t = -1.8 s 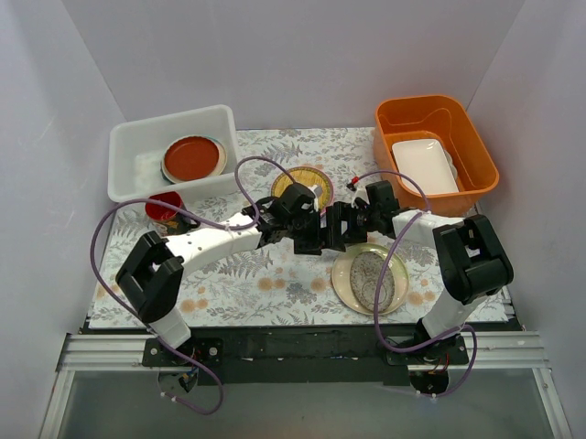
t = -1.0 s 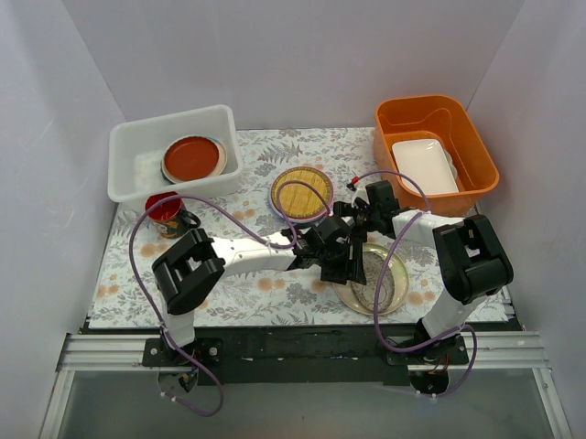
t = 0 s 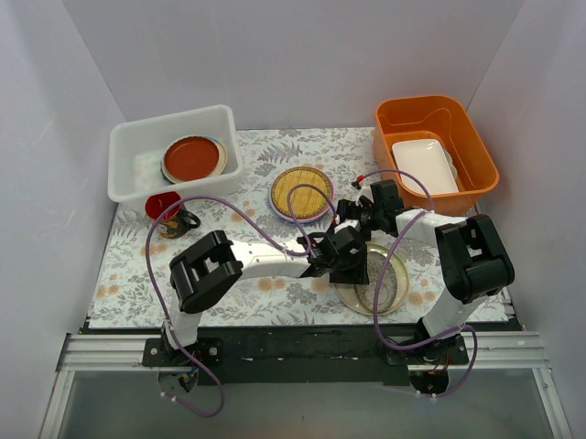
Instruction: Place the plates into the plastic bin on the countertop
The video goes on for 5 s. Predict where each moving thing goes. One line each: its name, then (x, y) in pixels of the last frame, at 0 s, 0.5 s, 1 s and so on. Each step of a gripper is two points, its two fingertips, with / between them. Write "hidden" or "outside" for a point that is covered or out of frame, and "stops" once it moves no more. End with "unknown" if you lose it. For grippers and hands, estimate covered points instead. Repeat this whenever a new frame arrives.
small speckled plate: (375, 282) (386, 287) (398, 296) (389, 294) (374, 292) (352, 288) (325, 280) (311, 276) (307, 273) (312, 273) (317, 275)
cream and green plate: (370, 279) (373, 280) (379, 283) (382, 285) stops
robot's left gripper: (352, 283)/(368, 283) (370, 302)/(379, 303) (371, 302)/(373, 302) (361, 298)/(363, 298) (349, 294)/(351, 294) (329, 287)/(331, 287) (303, 274)/(305, 274) (286, 277)/(288, 276) (283, 286)/(290, 284) (290, 288)/(295, 287) (295, 286)/(297, 286)

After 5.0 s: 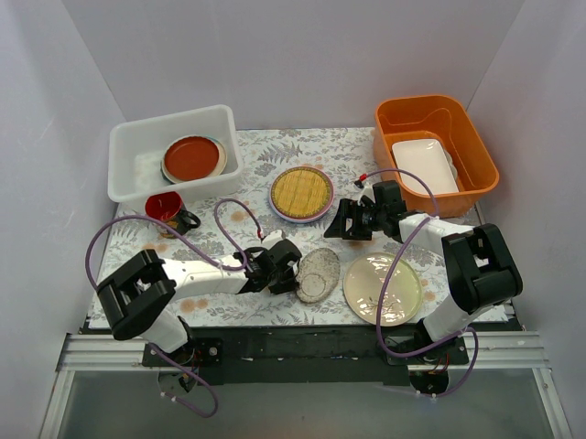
small speckled plate: (318, 275) (308, 272) (294, 247) (283, 222) (262, 196) (238, 171) (214, 146) (198, 139) (195, 148) (197, 155) (196, 158)
robot's left gripper: (295, 286)/(297, 286) (284, 282)/(287, 281) (270, 263)/(272, 262) (260, 236)/(263, 235) (244, 194)/(246, 194) (214, 168)/(216, 167) (196, 157)/(198, 156) (179, 157)/(181, 155) (182, 167)/(183, 166) (182, 169)/(184, 167) (177, 173)/(189, 163)

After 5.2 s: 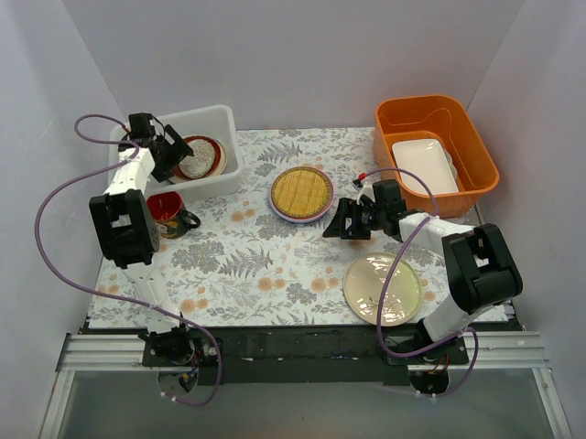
cream and green plate: (383, 289) (383, 289) (383, 289) (383, 289) (383, 289) (383, 289) (383, 289) (382, 288) (360, 269) (331, 256) (315, 255)
robot's left gripper: (173, 174)/(192, 155) (170, 167)/(191, 146) (212, 167)/(237, 151) (249, 190)/(275, 178) (289, 231)/(316, 223) (322, 264)/(350, 260) (342, 277)/(358, 277) (345, 271)/(348, 271) (318, 258)/(321, 257) (289, 253)/(292, 252) (265, 257)/(280, 255)
robot's right gripper: (324, 234)/(340, 236) (324, 234)/(340, 236) (325, 232)/(341, 234) (329, 227)/(347, 227) (341, 225)/(362, 225) (361, 234)/(383, 235) (366, 238)/(389, 240) (364, 238)/(387, 239) (362, 238)/(384, 239) (360, 237)/(380, 238) (344, 242)/(363, 242)

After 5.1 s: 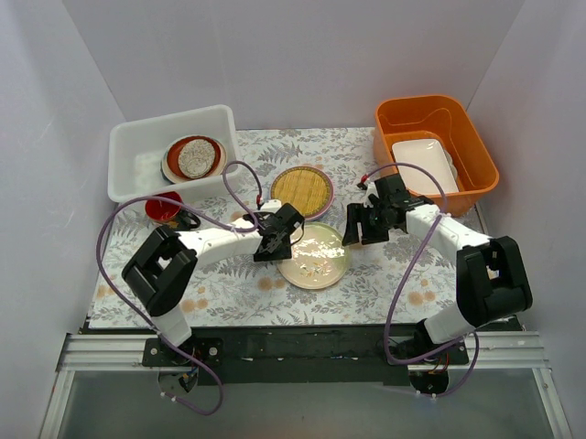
cream and green plate: (313, 255) (312, 255) (312, 256) (313, 256) (314, 256) (314, 257) (314, 257) (313, 256) (309, 254) (300, 253) (292, 250)
robot's left gripper: (264, 256)/(280, 255) (262, 258)/(285, 254) (264, 262)/(283, 253) (277, 265)/(289, 254) (284, 264)/(293, 254) (290, 270)/(294, 262) (292, 270)/(293, 268) (290, 266)/(293, 263) (284, 263)/(287, 261) (275, 260)/(278, 258) (269, 254)/(274, 253)
robot's right gripper: (343, 243)/(361, 242) (342, 246)/(352, 246) (344, 247)/(345, 247) (345, 247)/(345, 247) (349, 243)/(349, 243) (346, 243)/(346, 243) (345, 244)/(345, 244) (344, 244)/(345, 244) (334, 244)/(343, 244) (329, 241)/(344, 241) (327, 240)/(347, 238)

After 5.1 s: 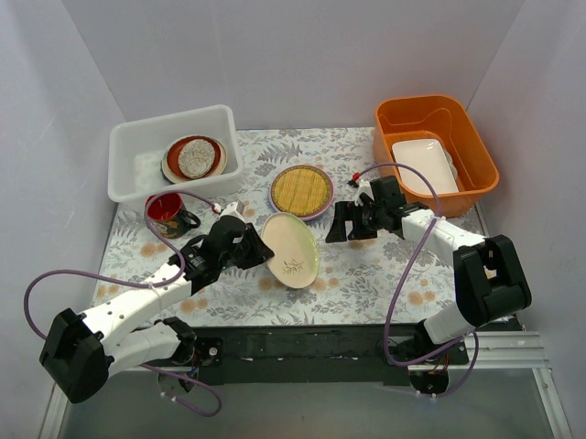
cream and green plate: (290, 250) (288, 246) (283, 226) (274, 202) (259, 175) (233, 157) (214, 150) (200, 151) (196, 153) stops
robot's left gripper: (268, 253)/(272, 252) (266, 250)/(271, 248) (265, 233)/(269, 231) (254, 210)/(258, 207) (240, 182)/(242, 179) (211, 166)/(213, 162) (194, 162)/(195, 158) (181, 162)/(181, 158) (177, 164)/(178, 160) (176, 165)/(177, 162) (164, 174)/(172, 157)

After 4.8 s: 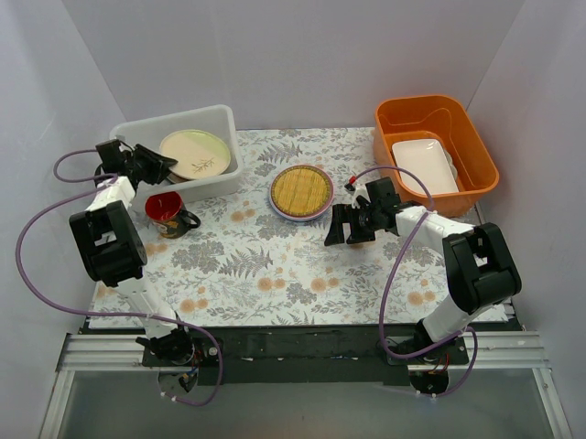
yellow woven plate: (301, 191) (301, 191) (301, 191) (301, 191) (301, 191) (301, 191) (303, 190) (307, 190) (316, 190) (317, 197) (318, 205)
robot's left gripper: (173, 168)/(175, 161) (154, 177)/(167, 152) (161, 159)/(180, 136) (197, 154)/(222, 136) (244, 159)/(271, 148) (272, 190)/(297, 183) (271, 198)/(296, 191) (277, 199)/(301, 193) (287, 196)/(292, 195) (288, 197)/(291, 196) (289, 212)/(291, 212)
robot's right gripper: (326, 243)/(346, 242) (325, 242)/(346, 241) (326, 242)/(346, 240) (326, 241)/(346, 240) (327, 241)/(346, 240) (327, 241)/(346, 240) (327, 241)/(346, 240) (327, 241)/(346, 240) (329, 233)/(349, 233) (331, 231)/(352, 231) (337, 224)/(359, 225)

